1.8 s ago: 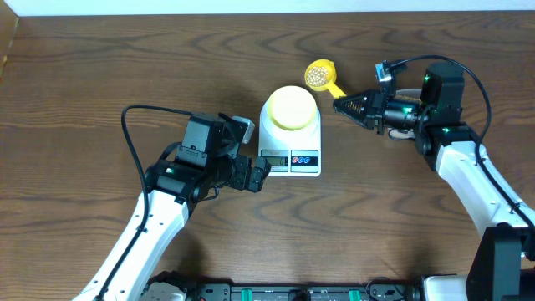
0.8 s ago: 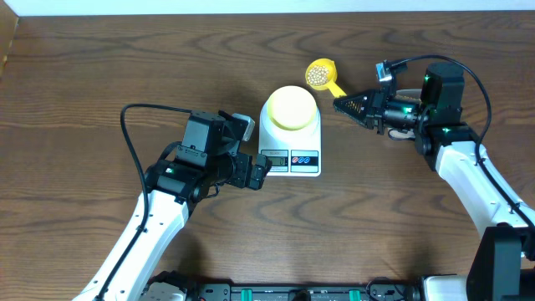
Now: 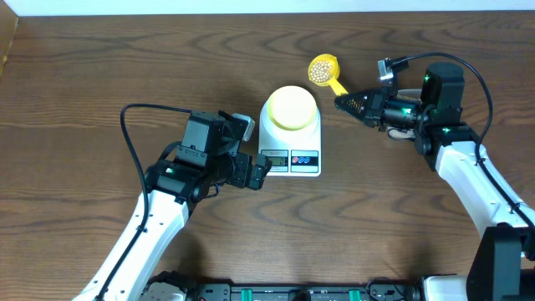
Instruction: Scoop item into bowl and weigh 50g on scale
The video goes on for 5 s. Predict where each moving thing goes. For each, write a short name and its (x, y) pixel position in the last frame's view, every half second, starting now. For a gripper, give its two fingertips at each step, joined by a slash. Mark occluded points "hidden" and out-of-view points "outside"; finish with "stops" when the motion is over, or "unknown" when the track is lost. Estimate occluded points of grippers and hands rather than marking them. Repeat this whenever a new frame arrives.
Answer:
yellow plastic scoop: (327, 74) (329, 74) (312, 81) (311, 81) (313, 79) (318, 76) (319, 76) (320, 75) (319, 77) (307, 88) (302, 91)
robot's right gripper: (336, 101)/(336, 101) (337, 100)/(337, 100) (319, 108)/(319, 108) (317, 108)/(317, 108) (321, 104)/(321, 104) (323, 102)/(323, 102) (323, 103)/(323, 103) (324, 102)/(324, 102) (318, 103)/(318, 103) (307, 117)/(307, 117) (306, 117)/(306, 117)

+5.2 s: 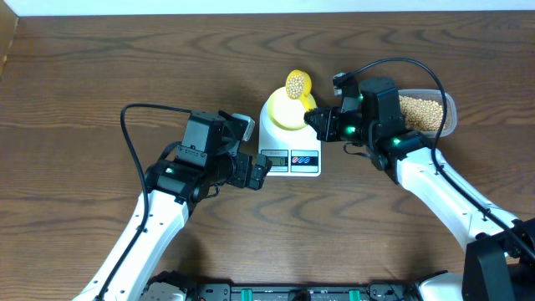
yellow plastic scoop: (301, 90) (298, 99) (297, 103) (300, 103) (302, 102) (301, 101) (301, 101) (300, 102) (294, 105) (296, 104) (312, 91)
robot's right gripper: (307, 117)/(307, 117) (309, 127)/(309, 127) (306, 129)/(306, 129) (310, 129)/(310, 129) (312, 128)/(312, 128) (313, 127)/(313, 127) (314, 127)/(314, 127) (316, 126)/(316, 126) (313, 131)/(313, 131) (314, 125)/(314, 125) (318, 116)/(318, 116)

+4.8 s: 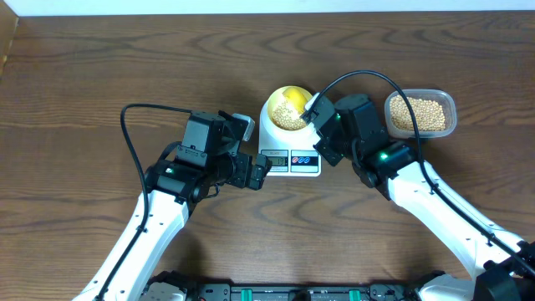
yellow plastic scoop: (298, 103) (333, 73) (424, 102) (427, 112) (426, 114) (418, 115) (409, 115) (410, 112) (412, 110) (415, 107) (420, 104)
robot's right gripper: (318, 128)/(318, 128) (342, 102)/(342, 102) (422, 125)/(422, 125) (427, 133)/(427, 133) (424, 137)/(424, 137) (413, 139)/(413, 139) (405, 136)/(405, 136) (406, 136)/(406, 136) (407, 134)/(407, 134) (414, 128)/(414, 128) (426, 128)/(426, 128)

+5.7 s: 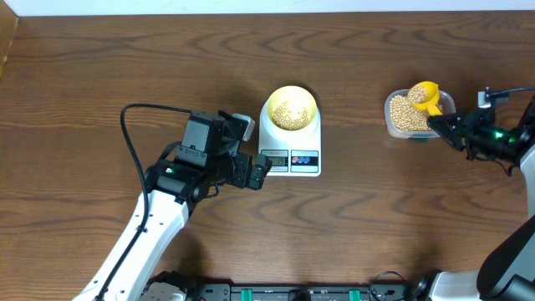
yellow plastic scoop: (426, 99) (378, 99) (330, 99) (303, 99) (304, 98) (302, 99) (304, 99) (305, 99) (301, 98) (294, 100) (296, 101)
robot's right gripper: (429, 120)/(429, 120) (393, 115)/(393, 115) (335, 112)/(335, 112) (316, 120)/(316, 120) (309, 124)/(309, 124) (312, 122)/(312, 122) (313, 122)/(313, 122) (314, 122)/(314, 122) (314, 121)/(314, 121) (309, 124)/(309, 124) (311, 125)/(311, 125)

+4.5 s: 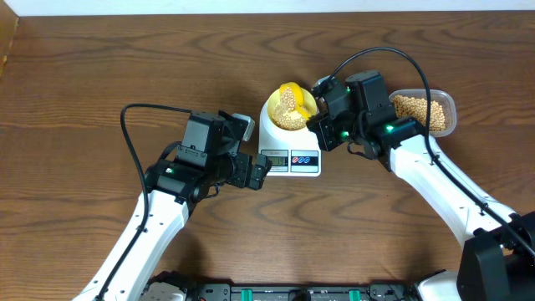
yellow plastic scoop: (294, 100) (296, 101) (299, 101) (299, 101) (299, 100) (301, 101) (299, 101) (298, 99) (314, 87) (372, 80) (434, 92)
robot's right gripper: (309, 124)/(309, 124) (311, 125)/(311, 125) (315, 125)/(315, 125) (315, 123)/(315, 123) (317, 122)/(317, 122) (319, 123)/(319, 123) (319, 123)/(319, 123) (320, 119)/(320, 119) (326, 116)/(326, 116) (397, 96)/(397, 96) (429, 126)/(429, 126)

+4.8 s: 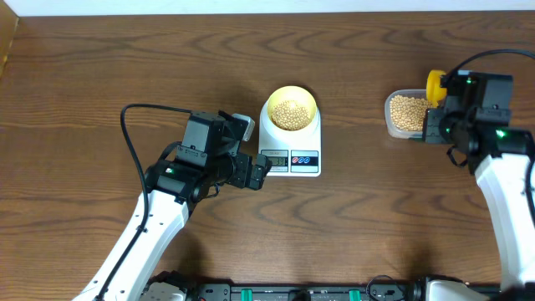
yellow plastic scoop: (436, 89) (433, 95) (430, 100) (426, 105) (421, 109) (416, 113) (413, 116) (413, 115) (413, 113) (414, 111) (418, 110)
robot's right gripper: (434, 118)/(434, 118) (430, 129)/(430, 129) (428, 131)/(428, 131) (432, 129)/(432, 129) (421, 135)/(421, 135) (411, 138)/(411, 138) (417, 139)/(417, 139) (415, 137)/(415, 137) (415, 135)/(415, 135) (414, 132)/(414, 132) (417, 129)/(417, 129)

